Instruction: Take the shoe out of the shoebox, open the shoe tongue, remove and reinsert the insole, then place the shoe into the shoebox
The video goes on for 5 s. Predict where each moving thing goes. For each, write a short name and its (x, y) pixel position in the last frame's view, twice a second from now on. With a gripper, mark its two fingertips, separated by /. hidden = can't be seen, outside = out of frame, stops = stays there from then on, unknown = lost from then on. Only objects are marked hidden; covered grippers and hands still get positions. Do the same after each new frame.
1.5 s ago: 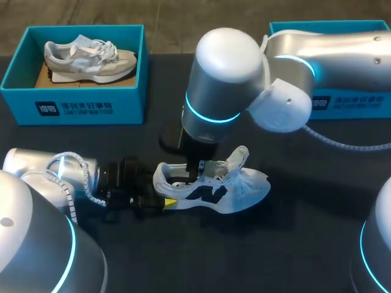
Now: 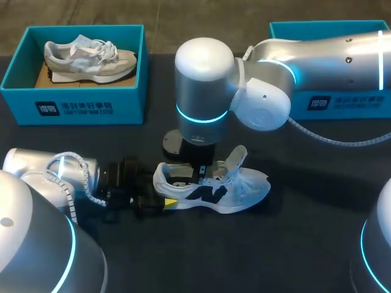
black insole: (211, 190) (211, 190) (211, 190) (211, 190) (211, 190) (211, 190) (211, 189) (213, 184) (208, 179) (201, 175) (195, 172)
robot's right gripper: (199, 181)/(199, 181) (194, 187)/(196, 174) (195, 189)/(198, 176) (196, 190)/(197, 180) (196, 192)/(196, 189) (197, 192)/(197, 190) (199, 188)/(199, 186) (204, 177)/(204, 176) (200, 165)/(200, 164) (188, 158)/(188, 158) (182, 161)/(183, 153)

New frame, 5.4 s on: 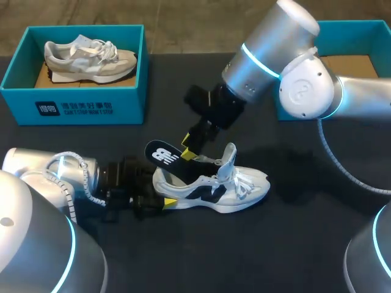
black insole: (195, 172) (195, 172) (195, 172) (188, 161) (182, 141) (179, 131) (177, 110) (179, 84) (184, 75) (194, 74) (208, 84)
robot's right gripper: (184, 158)/(185, 147) (179, 163)/(179, 154) (177, 166)/(176, 160) (173, 156)/(173, 155) (167, 123)/(167, 122) (166, 119)/(166, 118) (161, 97)/(161, 96) (169, 58)/(169, 57) (170, 56)/(170, 56) (181, 46)/(181, 46) (197, 55)/(197, 55)

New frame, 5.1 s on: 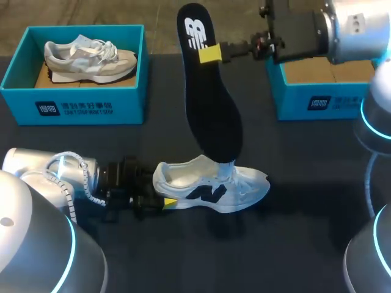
black insole: (211, 86) (218, 89) (229, 88) (245, 112) (250, 120) stops
robot's left gripper: (174, 177)/(176, 200) (174, 177)/(176, 200) (174, 177)/(176, 200) (174, 177)/(176, 200) (174, 177)/(176, 200) (174, 177)/(176, 200) (170, 175)/(172, 202) (159, 170)/(159, 199) (156, 166)/(155, 195) (160, 160)/(160, 189) (170, 156)/(167, 186)
robot's right gripper: (200, 57)/(200, 57) (208, 61)/(208, 61) (222, 58)/(223, 58) (239, 80)/(239, 81) (245, 89)/(245, 89) stops

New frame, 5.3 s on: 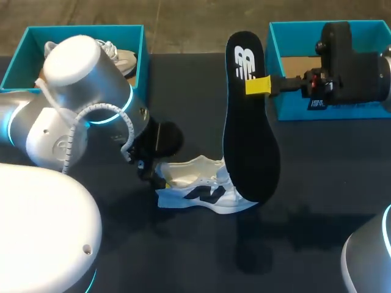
white sneaker with black logo: (211, 186) (211, 186) (211, 186) (211, 186) (210, 185) (204, 183) (198, 180) (188, 175) (184, 170) (185, 164) (192, 161)
robot's left gripper: (170, 156)/(167, 186) (176, 155)/(174, 184) (177, 153)/(177, 180) (185, 149)/(186, 176) (195, 152)/(196, 178) (202, 163)/(202, 176) (199, 170)/(199, 172) (185, 160)/(184, 161) (184, 156)/(183, 157) (187, 148)/(186, 149) (201, 150)/(199, 150)

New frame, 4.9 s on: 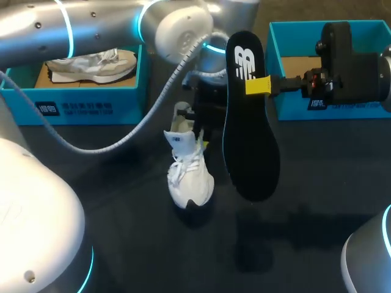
white sneaker with black logo: (189, 159) (202, 169) (207, 175) (206, 179) stops
black insole: (250, 120) (250, 120) (250, 120) (250, 120) (250, 120) (250, 120) (260, 112) (273, 99) (271, 96) (270, 92) (265, 88)
robot's left gripper: (197, 148)/(196, 148) (209, 158)/(207, 158) (213, 165)/(212, 165) (212, 168)/(211, 168) (225, 159)/(206, 158) (221, 142)/(190, 144) (225, 125)/(194, 132) (219, 98)/(186, 112) (203, 84)/(174, 104) (194, 74)/(177, 102) (188, 71)/(181, 100)
robot's right gripper: (246, 89)/(246, 89) (246, 89)/(246, 89) (246, 89)/(246, 89) (246, 89)/(246, 89) (246, 89)/(246, 89) (246, 89)/(246, 89) (257, 75)/(257, 76) (274, 64)/(274, 64) (274, 64)/(274, 64) (272, 58)/(272, 58) (267, 57)/(267, 58)

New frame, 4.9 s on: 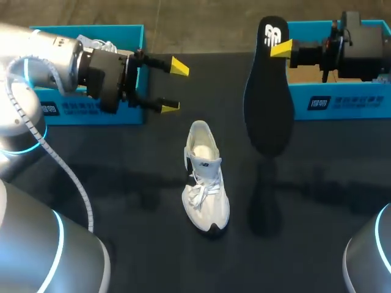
black insole: (269, 89) (247, 87) (227, 84) (212, 85) (210, 88) (213, 86) (208, 86) (200, 87) (192, 89) stops
robot's left gripper: (188, 73)/(179, 104) (197, 76)/(193, 102) (208, 75)/(206, 99) (214, 73)/(213, 96) (209, 80)/(209, 93) (212, 87)/(212, 89) (204, 87)/(204, 89) (193, 87)/(193, 89) (190, 88)/(190, 90) stops
robot's right gripper: (271, 54)/(271, 55) (247, 58)/(247, 59) (225, 48)/(225, 49) (208, 54)/(208, 55) (213, 58)/(213, 59) (211, 55)/(212, 62) (223, 49)/(227, 79) (247, 56)/(247, 81) (255, 54)/(253, 78) (255, 57)/(254, 82) (277, 65)/(276, 92)

